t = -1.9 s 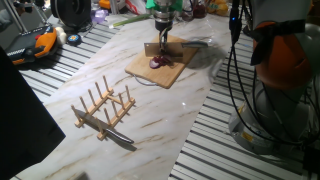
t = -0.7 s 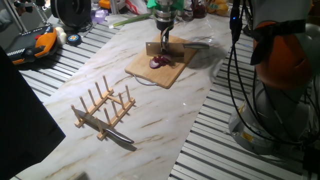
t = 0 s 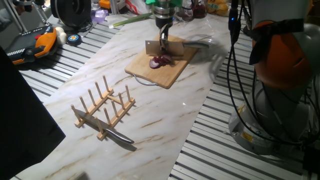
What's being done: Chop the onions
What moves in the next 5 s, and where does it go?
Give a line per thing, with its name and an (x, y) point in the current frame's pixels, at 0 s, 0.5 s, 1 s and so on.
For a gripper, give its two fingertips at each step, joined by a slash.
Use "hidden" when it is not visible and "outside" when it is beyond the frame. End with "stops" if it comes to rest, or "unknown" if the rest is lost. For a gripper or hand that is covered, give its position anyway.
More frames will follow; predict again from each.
steel cleaver: (171, 48) (170, 48) (172, 43) (173, 39) (173, 38) (173, 39) (172, 41) stops
gripper: (165, 49)/(165, 49) (164, 50)/(164, 50) (164, 50)/(164, 50) (166, 44)/(166, 44) (167, 38)/(167, 38) (167, 41)/(167, 41) (166, 43)/(166, 43) (166, 45)/(166, 45) stops

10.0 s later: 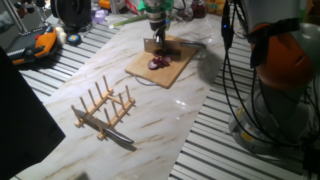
gripper: (164, 51)/(164, 50) (163, 51)/(164, 51) (162, 50)/(162, 50) (160, 50)/(161, 49) (158, 49)/(158, 47) (157, 49)/(158, 48) (159, 49)/(159, 49) (162, 51)/(162, 51) stops

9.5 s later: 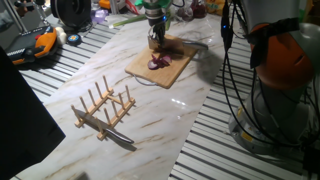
steel cleaver: (173, 45) (172, 45) (172, 46) (172, 47) (172, 48) (173, 48) (174, 47) (172, 45) (169, 43) (166, 46) (165, 48)
gripper: (162, 47)/(163, 46) (163, 47)/(163, 47) (163, 47)/(163, 47) (163, 49)/(163, 49) (162, 51)/(162, 51) (162, 54)/(162, 53) (163, 49)/(163, 49) (163, 45)/(164, 45) (158, 43)/(159, 43) (155, 45)/(155, 45) (154, 46)/(155, 46)

